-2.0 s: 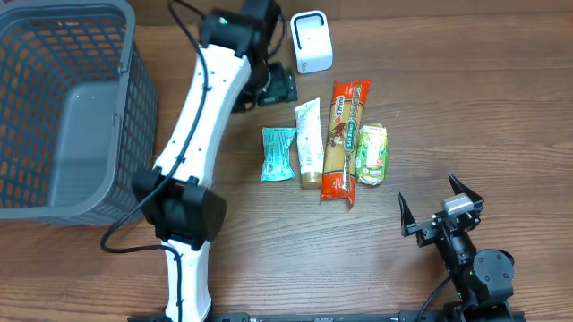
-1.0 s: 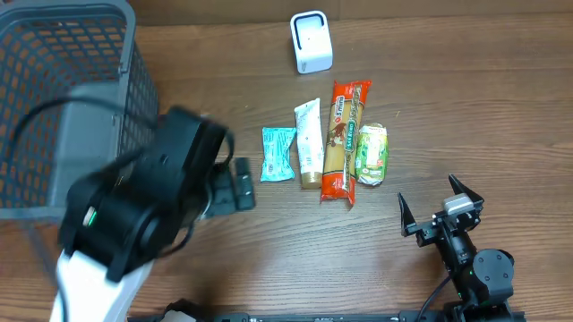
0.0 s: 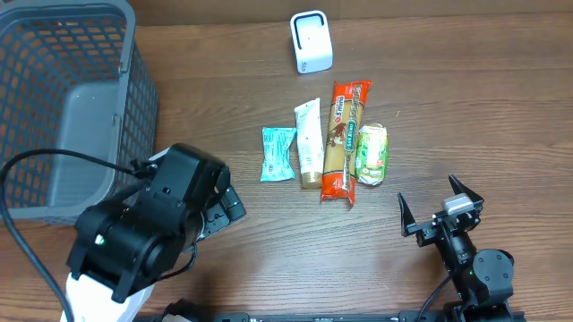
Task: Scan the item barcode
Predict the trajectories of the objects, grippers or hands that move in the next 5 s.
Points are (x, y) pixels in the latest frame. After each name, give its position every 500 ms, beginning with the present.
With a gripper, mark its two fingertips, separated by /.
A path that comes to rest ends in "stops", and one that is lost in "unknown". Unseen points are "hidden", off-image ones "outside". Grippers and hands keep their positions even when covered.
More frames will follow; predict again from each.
robot's left gripper: (178, 224)/(229, 197) (187, 217)/(237, 192) (193, 208)/(245, 187) (109, 220)/(156, 177) (108, 227)/(154, 183) stops
robot's right gripper: (400, 193)/(448, 177) (371, 222)/(407, 183) (367, 277)/(386, 218) (371, 257)/(382, 193) (373, 248)/(366, 186) (370, 167)/(377, 138) (371, 112)/(407, 116) (347, 119)/(379, 127) (335, 123)/(373, 132) (333, 130)/(360, 137) (330, 134)/(362, 141)

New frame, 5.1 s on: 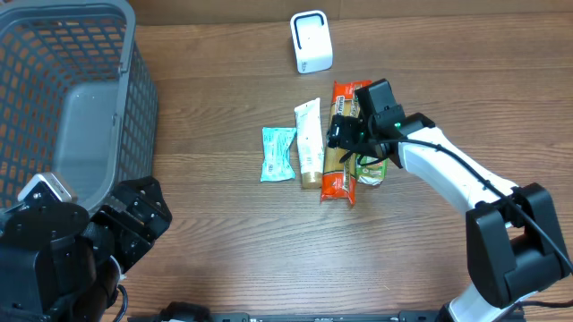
orange spaghetti packet: (345, 141) (345, 141) (347, 140) (359, 137) (339, 128) (329, 118) (327, 103) (326, 92) (325, 91) (322, 93) (318, 95)
robot's right gripper: (329, 136)/(361, 142) (333, 146)/(358, 152) (346, 149)/(355, 152) (356, 143)/(359, 145) (333, 133)/(335, 137) (327, 110)/(327, 115) (326, 103)/(326, 108) (325, 88)/(326, 93) (328, 83)/(328, 87) (329, 84)/(328, 86) (319, 89)/(319, 92)

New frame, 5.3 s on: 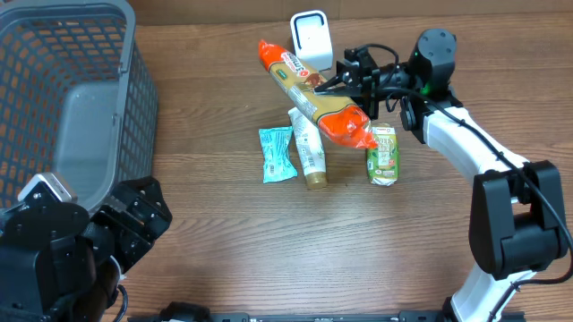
orange spaghetti packet: (316, 97) (291, 121) (271, 135) (268, 132) (266, 131) (265, 132) (262, 129) (267, 128) (275, 127) (284, 127) (286, 126)
robot's right gripper: (316, 94)/(316, 98) (281, 123)/(283, 128) (271, 127)/(272, 132) (263, 127)/(264, 132) (268, 126)/(269, 131) (271, 132)/(272, 135) (271, 132)/(271, 134) (273, 130)/(273, 131) (288, 117)/(287, 118) (288, 121)/(288, 124) (289, 129)/(290, 133)

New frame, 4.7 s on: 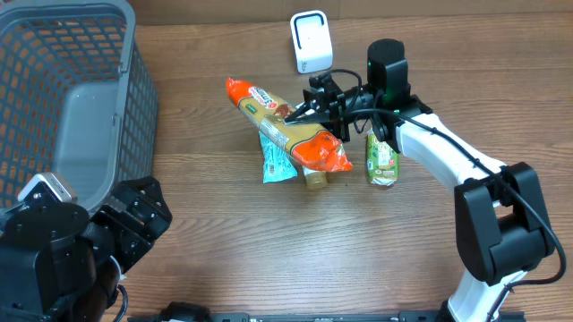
orange spaghetti packet: (287, 127) (285, 126) (283, 125) (279, 123) (273, 120) (267, 116) (265, 111) (265, 109) (264, 104) (275, 101) (324, 110)
robot's right gripper: (288, 124)/(289, 128) (289, 128)/(290, 133) (285, 119)/(286, 124) (277, 118)/(278, 123) (275, 111)/(275, 114) (279, 121)/(279, 122) (280, 122)/(279, 121) (280, 122)/(279, 121) (279, 121)/(278, 120) (276, 103)/(277, 104) (328, 115)/(331, 116)

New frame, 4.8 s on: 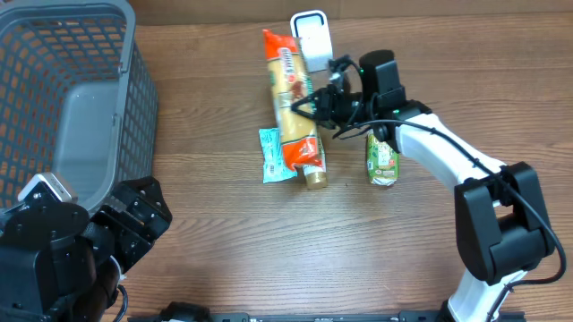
orange spaghetti packet: (293, 100) (355, 119) (372, 123) (357, 141) (357, 141) (357, 141) (357, 141) (357, 141) (348, 138) (343, 125) (338, 99)
robot's right gripper: (296, 108)/(299, 109) (363, 127)/(367, 128) (369, 133)/(375, 133) (343, 142)/(358, 140) (342, 122)/(375, 121) (350, 128)/(381, 128) (346, 130)/(373, 130) (352, 137)/(364, 138) (349, 135)/(351, 135) (340, 121)/(342, 122) (335, 86)/(337, 87)

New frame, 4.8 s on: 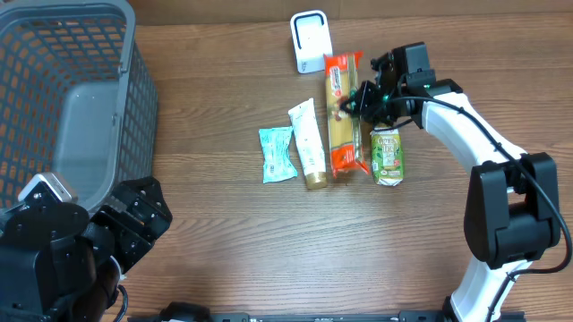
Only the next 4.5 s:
orange spaghetti packet: (345, 114) (329, 78) (312, 42) (316, 35) (396, 35) (506, 53) (537, 119) (562, 172) hidden hidden
robot's right gripper: (344, 106)/(346, 107) (335, 60)/(337, 61) (318, 41)/(319, 42) (323, 42)/(324, 43) (390, 6)/(391, 7) (535, 58)/(535, 61) outside outside outside (432, 101)/(461, 127)

